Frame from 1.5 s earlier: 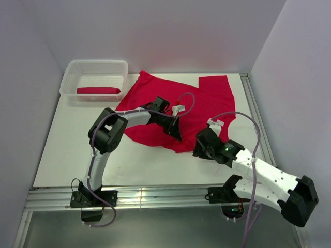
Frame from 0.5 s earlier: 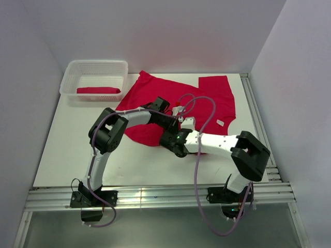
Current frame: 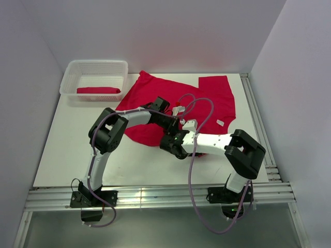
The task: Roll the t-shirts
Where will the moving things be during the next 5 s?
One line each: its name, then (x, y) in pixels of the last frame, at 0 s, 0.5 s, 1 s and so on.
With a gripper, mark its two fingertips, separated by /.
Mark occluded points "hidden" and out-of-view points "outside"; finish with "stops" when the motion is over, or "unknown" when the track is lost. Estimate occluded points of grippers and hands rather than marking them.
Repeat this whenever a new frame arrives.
robot's left gripper: (181, 142)/(181, 142) (181, 142)/(181, 142) (181, 142)/(181, 142) (181, 142)/(181, 142) (179, 142)/(180, 143) (171, 131)/(175, 136) (122, 117)/(130, 119) (104, 124)/(113, 123) (105, 124)/(114, 122) (115, 122)/(116, 122) (102, 119)/(108, 118)
robot's right gripper: (198, 149)/(203, 148) (200, 152)/(205, 151) (201, 153)/(204, 153) (202, 152)/(202, 152) (193, 157)/(193, 157) (196, 176)/(196, 176) (204, 182)/(204, 182) (206, 183)/(206, 183) (206, 183)/(206, 183) stops

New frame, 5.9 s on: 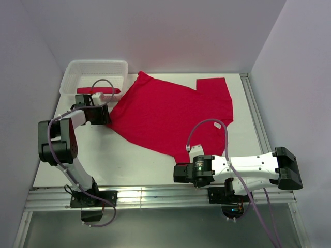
robot's left gripper: (104, 122)/(112, 122) (104, 120)/(104, 120) (108, 106)/(119, 108) (89, 117)/(101, 118) (96, 122)/(105, 123) (100, 123)/(107, 124) (101, 121)/(108, 122) (105, 123)/(108, 124) (102, 122)/(108, 124) (105, 123)/(105, 123) (105, 108)/(105, 108)

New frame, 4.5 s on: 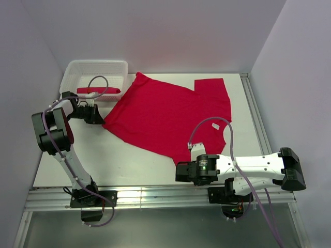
robot's left gripper: (105, 123)/(105, 123) (106, 108)/(106, 108) (114, 111)/(117, 111) (95, 122)/(100, 122) (97, 125)/(103, 125) (106, 129)/(106, 129) (100, 127)/(101, 127) (103, 118)/(107, 117) (91, 127)/(99, 127) (93, 133)/(101, 131) (95, 128)/(100, 127)
robot's right gripper: (202, 179)/(202, 179) (201, 178)/(201, 178) (201, 177)/(201, 177) (201, 176)/(201, 176) (200, 176)/(200, 176) (200, 176)/(200, 176) (200, 178)/(200, 178) (199, 174)/(199, 174) (201, 171)/(201, 171) stops

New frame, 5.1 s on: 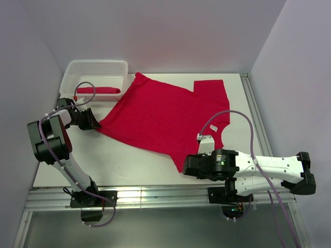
robot's left gripper: (97, 127)/(100, 126) (98, 131)/(98, 131) (93, 126)/(93, 126) (93, 119)/(93, 119) (95, 109)/(95, 109) (101, 102)/(101, 102) (102, 101)/(102, 101) (106, 101)/(106, 101) (109, 100)/(109, 100) (111, 96)/(111, 96) (111, 91)/(111, 91)
robot's right gripper: (201, 171)/(201, 171) (200, 173)/(200, 173) (197, 178)/(197, 178) (203, 157)/(203, 157) (212, 147)/(212, 147) (215, 144)/(215, 144) (216, 140)/(216, 140) (219, 138)/(219, 138) (220, 136)/(220, 136) stops

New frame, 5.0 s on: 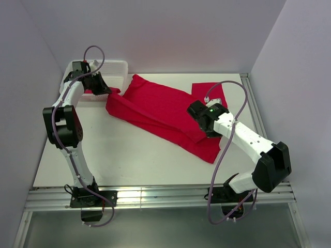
robot's left gripper: (111, 92)/(111, 92) (111, 91)/(111, 91) (113, 90)/(113, 90) (117, 91)/(117, 91) (122, 92)/(122, 92) (120, 86)/(120, 86) (119, 90)/(119, 90) (119, 91)/(119, 91) (120, 92)/(120, 92) (120, 93)/(120, 93) (121, 96)/(121, 96)
robot's right gripper: (221, 135)/(221, 135) (222, 135)/(222, 135) (221, 136)/(221, 136) (217, 136)/(217, 136) (214, 137)/(214, 137) (219, 135)/(219, 135) (221, 134)/(226, 133) (208, 130)/(216, 131) (205, 150)/(205, 150) (203, 152)/(203, 152) (211, 159)/(211, 159)

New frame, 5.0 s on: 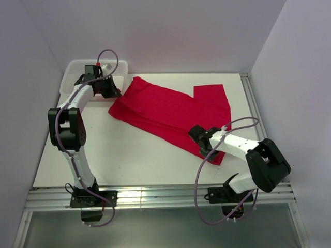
white plastic basket: (95, 80) (95, 80) (95, 80) (95, 80) (93, 80) (88, 80) (84, 80) stops
rolled red t-shirt: (98, 90) (98, 90) (98, 90) (98, 90) (97, 90) (92, 90) (88, 90) stops
robot's left gripper: (121, 95)/(121, 95) (123, 101)/(123, 101) (124, 101)/(124, 101) (125, 99)/(125, 99) (129, 97)/(129, 97) (124, 96)/(124, 96) (122, 97)/(122, 97) (122, 98)/(122, 98) (121, 98)/(121, 98) stops
robot's right gripper: (210, 158)/(210, 158) (219, 166)/(219, 166) (214, 150)/(214, 150) (211, 151)/(211, 151) (211, 150)/(211, 150) (209, 150)/(209, 150) (207, 147)/(207, 148) (204, 142)/(208, 144) (204, 142)/(208, 144) (201, 142)/(207, 146) (200, 142)/(202, 144)

